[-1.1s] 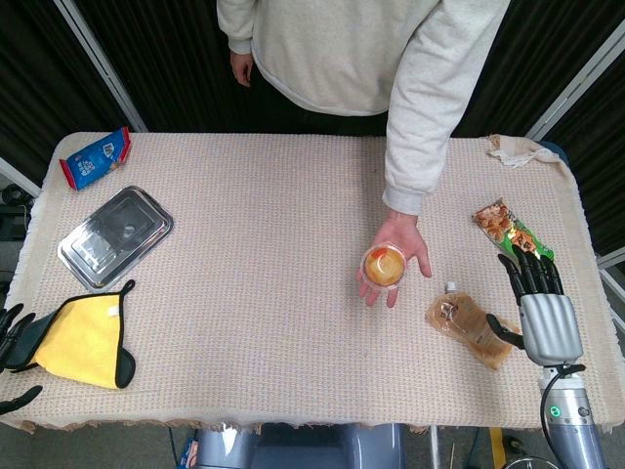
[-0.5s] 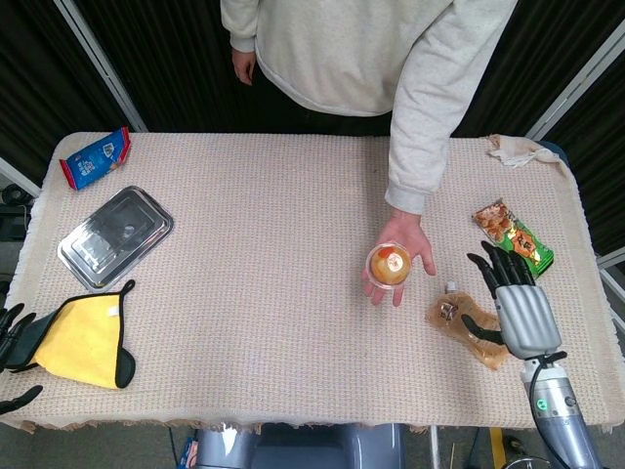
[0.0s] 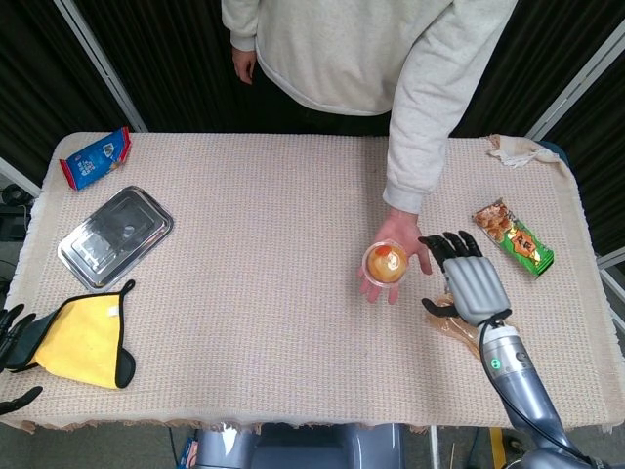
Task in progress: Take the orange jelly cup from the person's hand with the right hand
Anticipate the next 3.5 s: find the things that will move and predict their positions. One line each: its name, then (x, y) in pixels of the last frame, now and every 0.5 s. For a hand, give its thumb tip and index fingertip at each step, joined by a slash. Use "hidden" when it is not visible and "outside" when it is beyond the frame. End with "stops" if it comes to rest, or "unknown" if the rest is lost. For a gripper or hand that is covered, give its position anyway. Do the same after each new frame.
orange jelly cup: (386, 264) (382, 263) (378, 264) (377, 257) (406, 255) (470, 282) (469, 313) (455, 328)
right robot hand: (423, 301)/(420, 238) (389, 297)/(384, 238) (379, 287)/(376, 244) (377, 277)/(375, 239) (405, 278)/(405, 237) (468, 303)/(472, 264) (472, 331)/(472, 294) (476, 342)/(473, 306)
human hand on the right: (429, 273)/(392, 303) (425, 272)/(388, 301) (422, 274)/(384, 303) (419, 276)/(377, 302) stops

